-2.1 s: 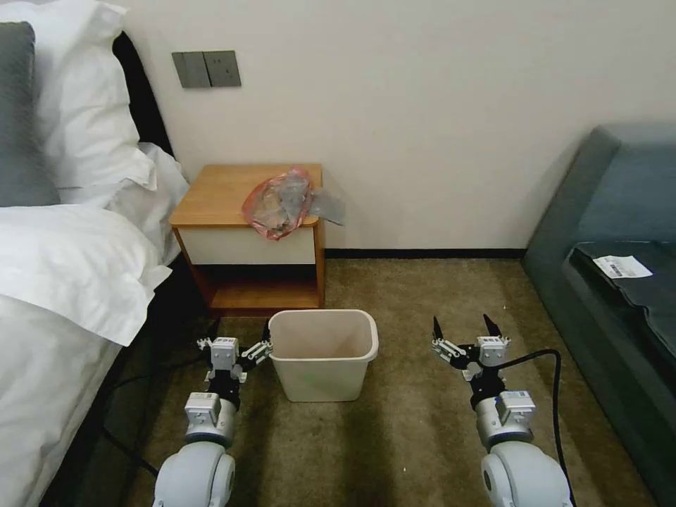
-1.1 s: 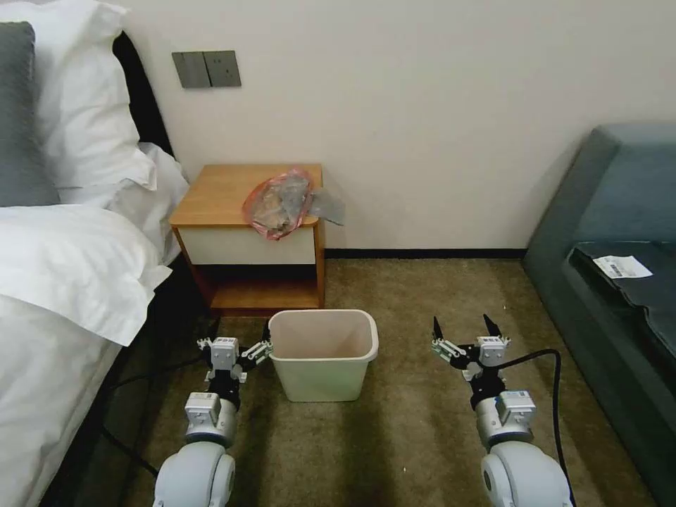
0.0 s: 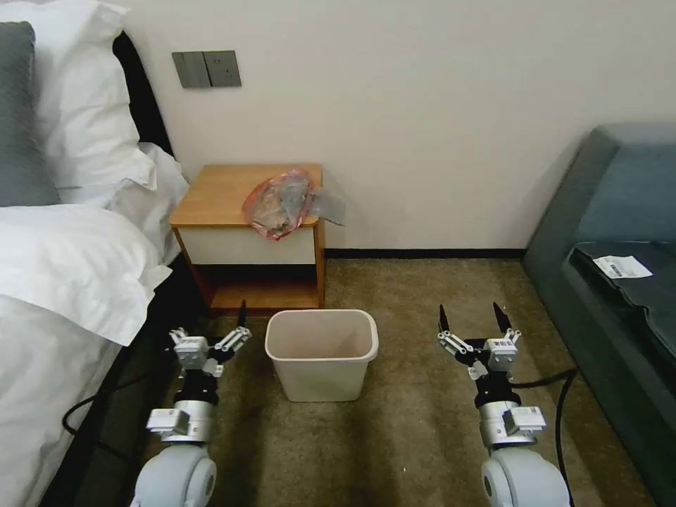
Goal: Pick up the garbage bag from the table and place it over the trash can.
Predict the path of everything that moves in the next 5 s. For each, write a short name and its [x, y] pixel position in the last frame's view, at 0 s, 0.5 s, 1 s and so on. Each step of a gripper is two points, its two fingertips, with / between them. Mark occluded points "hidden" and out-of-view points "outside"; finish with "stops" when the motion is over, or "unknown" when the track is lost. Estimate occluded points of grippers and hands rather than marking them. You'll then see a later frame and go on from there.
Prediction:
translucent garbage bag with red edge: [288, 203] [288, 203] [288, 203] [288, 203] [288, 203] [288, 203] [288, 203] [288, 203] [287, 203] [285, 203] [272, 219]
robot's left gripper: [194, 303]/[244, 301] [205, 294]/[250, 295] [212, 275]/[254, 281] [212, 278]/[256, 283] [214, 284]/[254, 287] [217, 290]/[256, 294] [220, 293]/[260, 296] [221, 297]/[261, 300] [222, 296]/[262, 300] [223, 296]/[263, 300] [228, 301]/[267, 304]
robot's right gripper: [495, 306]/[443, 308] [484, 280]/[429, 286] [443, 243]/[396, 257] [403, 224]/[364, 245] [368, 213]/[339, 241] [355, 195]/[334, 225] [339, 188]/[321, 220] [337, 191]/[323, 215] [334, 198]/[329, 206] [330, 201]/[330, 201] [330, 198]/[330, 198]

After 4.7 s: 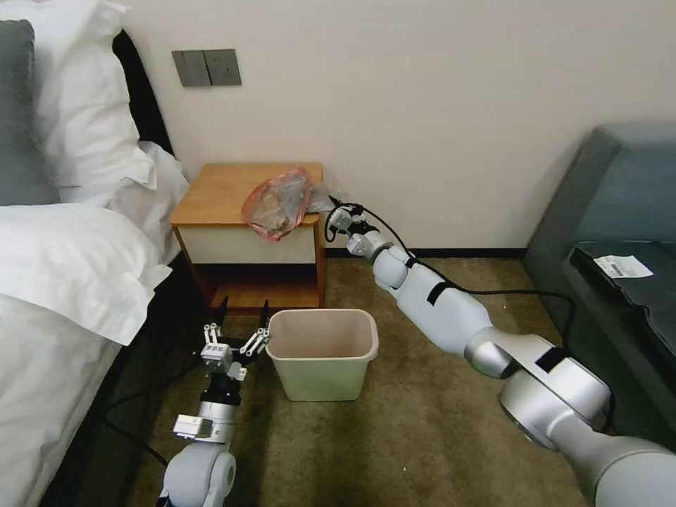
translucent garbage bag with red edge: [284, 203] [265, 229] [272, 280] [284, 317] [293, 333] [294, 339] [294, 340] [295, 338] [296, 338] [288, 339] [286, 339]
robot's left gripper: [226, 299]/[266, 302] [231, 306]/[269, 308] [220, 307]/[258, 309] [223, 306]/[261, 308] [227, 305]/[264, 307] [227, 305]/[265, 308] [229, 303]/[267, 306] [232, 302]/[269, 305] [232, 302]/[269, 304] [222, 294]/[259, 291] [224, 313]/[264, 306]
robot's right gripper: [331, 196]/[330, 196] [315, 214]/[315, 214] [306, 257]/[306, 257] [313, 296]/[313, 296] [339, 315]/[339, 315] [338, 325]/[336, 328] [348, 317]/[334, 338] [363, 307]/[336, 340] [374, 313]/[349, 348] [376, 281]/[345, 312] [363, 274]/[329, 300]

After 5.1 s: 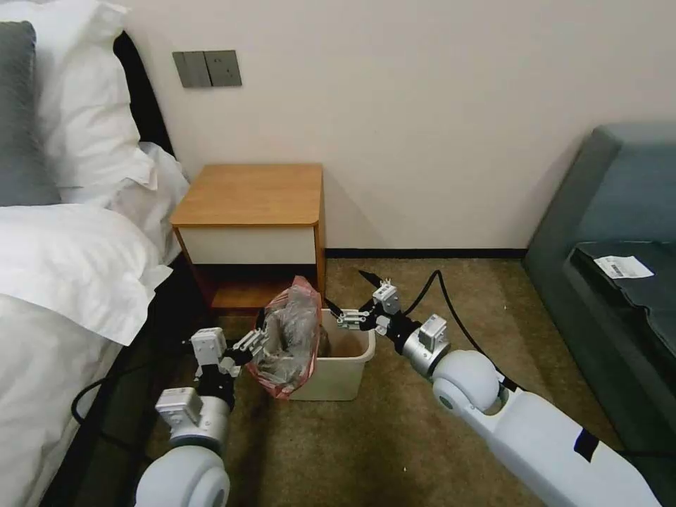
translucent garbage bag with red edge: [286, 339] [286, 339] [286, 339] [286, 339] [286, 339] [287, 339] [289, 339] [290, 339] [285, 339] [278, 331] [275, 325]
beige plastic trash can: [319, 353] [319, 353] [319, 353] [319, 353] [319, 353] [319, 353] [318, 354] [316, 353] [312, 349] [306, 338] [302, 328]
robot's left gripper: [216, 314]/[262, 308] [232, 329]/[277, 322] [241, 339]/[279, 331] [240, 340]/[277, 331] [245, 341]/[281, 333] [243, 341]/[278, 334] [256, 340]/[278, 336] [267, 339]/[269, 338] [265, 344]/[265, 344] [254, 320]/[254, 320] [249, 319]/[250, 319]
robot's right gripper: [361, 272]/[327, 299] [363, 273]/[327, 299] [369, 275]/[333, 300] [371, 276]/[335, 301] [374, 277]/[338, 302] [378, 278]/[342, 303] [378, 277]/[342, 302] [378, 278]/[342, 303] [375, 277]/[339, 303] [362, 272]/[323, 293] [335, 281]/[301, 300]

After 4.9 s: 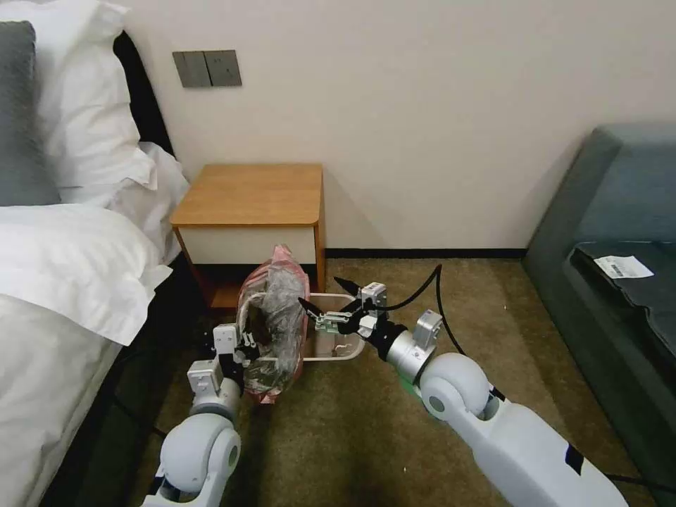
translucent garbage bag with red edge: [275, 324] [278, 325] [280, 326] [281, 325] [281, 322] [284, 320] [283, 319] [283, 319] [287, 314] [290, 309] [294, 304]
beige plastic trash can: [301, 327] [305, 330] [308, 332] [306, 330] [302, 324] [302, 320] [300, 317] [300, 318] [299, 315] [298, 312] [297, 309]
robot's left gripper: [248, 318]/[248, 318] [254, 319]/[254, 319] [255, 318]/[255, 318] [254, 316]/[254, 316] [247, 313]/[247, 313] [246, 309]/[246, 309] [245, 307]/[245, 307] [245, 308]/[245, 308] [245, 308]/[246, 308] [244, 306]/[244, 306] [241, 303]/[241, 303]
robot's right gripper: [337, 280]/[302, 299] [328, 282]/[296, 299] [310, 284]/[296, 292] [305, 287]/[305, 287] [310, 283]/[310, 283] [319, 279]/[319, 279] [319, 280]/[319, 280] [318, 279]/[318, 280] [319, 280]/[316, 282] [320, 281]/[319, 281] [347, 270]/[346, 270]

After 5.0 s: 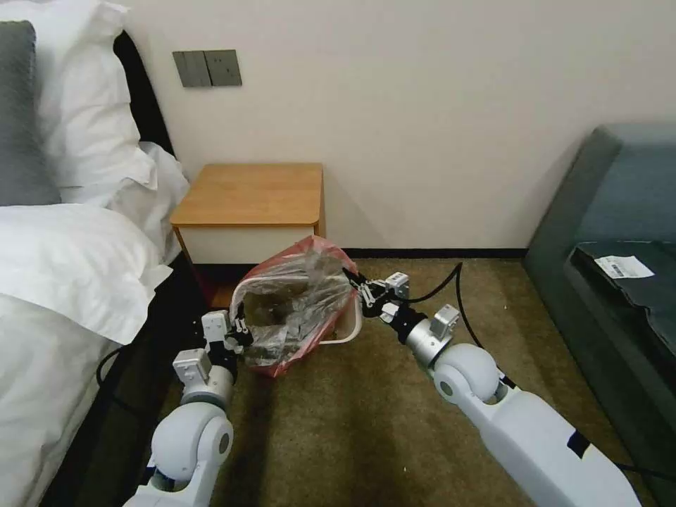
translucent garbage bag with red edge: [294, 304] [298, 301] [301, 298] [303, 296] [307, 296] [312, 297] [316, 296] [313, 296] [298, 299] [284, 301] [279, 303]
beige plastic trash can: [297, 309] [297, 302] [298, 296] [301, 293] [305, 293] [311, 293] [315, 292] [312, 292] [297, 296] [283, 300] [279, 303]
robot's left gripper: [241, 303]/[241, 303] [241, 299]/[241, 299] [241, 293]/[242, 293] [252, 297]/[252, 296] [255, 299]/[255, 299] [256, 297]/[256, 297] [260, 298]/[260, 298] [256, 302]/[256, 302] [251, 307]/[251, 307] [221, 297]/[222, 297] [223, 297]/[224, 297]
robot's right gripper: [347, 270]/[346, 270] [367, 269]/[367, 269] [361, 287]/[361, 287] [358, 292]/[358, 292] [367, 290]/[367, 290] [376, 294]/[376, 294] [382, 297]/[382, 297] [386, 291]/[381, 294] [408, 263]/[383, 280] [374, 230]/[341, 261] [309, 270]/[303, 286]

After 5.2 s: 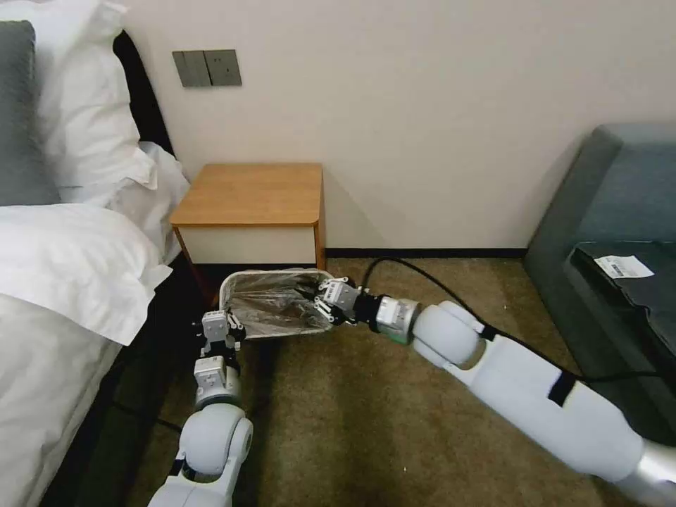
translucent garbage bag with red edge: [280, 303] [279, 301] [280, 300] [286, 299] [300, 307] [292, 303] [295, 308] [322, 331] [332, 346] stops
beige plastic trash can: [280, 303] [279, 301] [280, 300] [287, 299] [300, 306] [292, 303] [295, 308] [321, 331] [329, 347] stops
robot's left gripper: [223, 295]/[224, 295] [223, 293]/[223, 293] [223, 291]/[223, 291] [231, 287]/[231, 287] [245, 294]/[245, 294] [236, 291]/[236, 291] [237, 304]/[237, 304] [271, 330]/[271, 330] [281, 336]/[281, 336] [282, 342]/[282, 342] [278, 341]/[289, 339]
robot's right gripper: [300, 284]/[298, 288] [289, 302]/[289, 302] [286, 292]/[286, 292] [281, 291]/[281, 291] [279, 291]/[279, 291] [280, 289]/[280, 290] [320, 271]/[320, 271] [394, 231]/[381, 241] [430, 241]/[389, 256] [435, 244]/[384, 259] [429, 243]/[379, 260]

